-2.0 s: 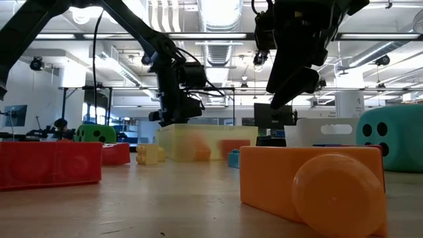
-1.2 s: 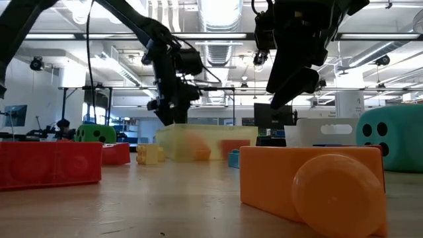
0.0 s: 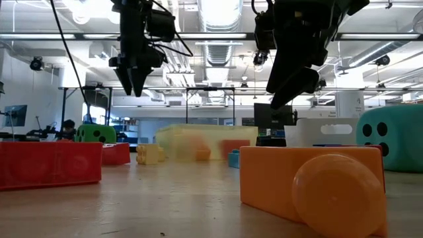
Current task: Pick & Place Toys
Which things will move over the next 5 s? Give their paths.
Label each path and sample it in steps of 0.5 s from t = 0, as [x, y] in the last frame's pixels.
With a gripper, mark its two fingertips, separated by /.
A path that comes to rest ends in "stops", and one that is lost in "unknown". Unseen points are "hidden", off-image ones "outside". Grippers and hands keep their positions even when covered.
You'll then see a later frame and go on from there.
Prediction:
robot's left gripper: [128, 95]/[137, 97] [121, 90]/[129, 96] [122, 88]/[129, 96] [120, 91]/[128, 99] [108, 103]/[115, 112] [101, 115]/[108, 125] [102, 116]/[112, 126] [100, 123]/[109, 133] [97, 128]/[104, 139] [96, 131]/[102, 142] [97, 133]/[100, 139]

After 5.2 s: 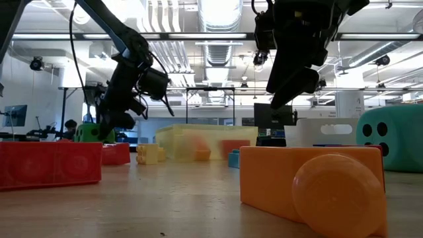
green foam die: [94, 139] [94, 134] [105, 126] [106, 128] [108, 135] [112, 138] [114, 139] stops
robot's left gripper: [97, 132]/[99, 139] [97, 121]/[100, 125] [105, 111]/[106, 112] [107, 111]/[107, 111] [102, 108]/[102, 108] [102, 102]/[102, 102] [111, 101]/[113, 102] [109, 107]/[122, 110] [118, 108]/[129, 109] [118, 110]/[126, 107] [126, 109]/[136, 107]

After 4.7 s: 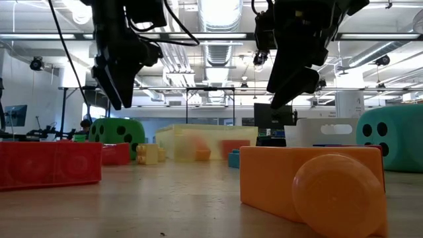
robot's left gripper: [118, 109]/[127, 107] [129, 108]/[140, 107] [126, 108]/[140, 107] [109, 119]/[124, 121] [106, 122]/[120, 125] [102, 122]/[120, 125] [102, 122]/[119, 125] [102, 124]/[120, 128] [104, 128]/[120, 135] [110, 129]/[115, 131] [113, 118]/[118, 120]

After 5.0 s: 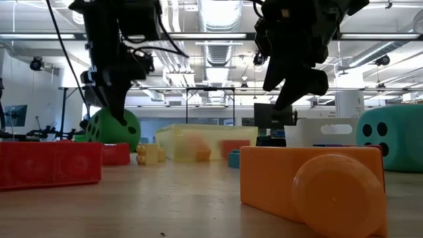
green foam die: [113, 133] [126, 118] [139, 104] [153, 93] [175, 113] [189, 126] stops
robot's left gripper: [113, 118]/[118, 120] [114, 96]/[116, 95] [123, 80]/[123, 80] [146, 60]/[147, 60] [163, 88]/[163, 87] [179, 83]/[179, 83] [177, 82]/[177, 82] [170, 82]/[170, 78] [178, 91]/[181, 67] [183, 88]/[186, 57] [178, 81]/[176, 40]
robot's right gripper: [266, 91]/[276, 109] [236, 73]/[244, 90] [221, 53]/[228, 74] [221, 54]/[228, 73] [221, 53]/[228, 73] [221, 53]/[227, 73] [221, 53]/[228, 73] [221, 53]/[228, 73] stops

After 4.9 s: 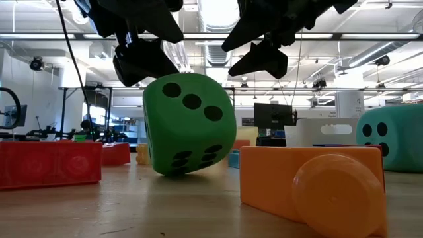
green foam die: [189, 124] [192, 126] [190, 131] [187, 136] stops
robot's left gripper: [177, 82]/[175, 42] [187, 83]/[186, 38] [181, 83]/[178, 36] [186, 94]/[184, 50] [189, 72]/[183, 24] [158, 27]/outside [140, 14]/outside [144, 8]/outside [135, 1]/outside outside [128, 6]/outside
robot's right gripper: [223, 50]/[229, 73] [223, 50]/[229, 73] [223, 50]/[229, 73] [223, 50]/[229, 73] [224, 55]/[227, 75] [217, 31]/[215, 56] outside outside/[211, 22] outside/[209, 28] outside/[211, 41] [224, 30]/[215, 51]

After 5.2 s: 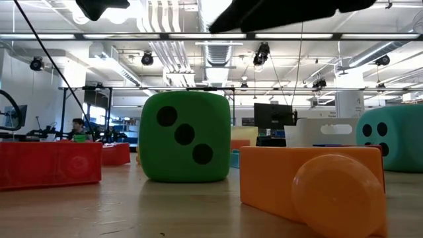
green foam die: [185, 137] [185, 137] [184, 137] [178, 136] [167, 135] [161, 128] [157, 127] [190, 94] [232, 36] [272, 10] hidden
robot's left gripper: [128, 6]/outside [128, 11]/outside [127, 15]/outside [127, 18]/outside stops
robot's right gripper: [239, 30]/[211, 33] [229, 80]/[181, 46] [233, 130]/[173, 94] [223, 135]/[167, 101] [214, 151]/[159, 115] [191, 146]/[178, 137] [175, 132]/[174, 130] [203, 73]/[203, 76] [245, 0]/[245, 2] outside outside

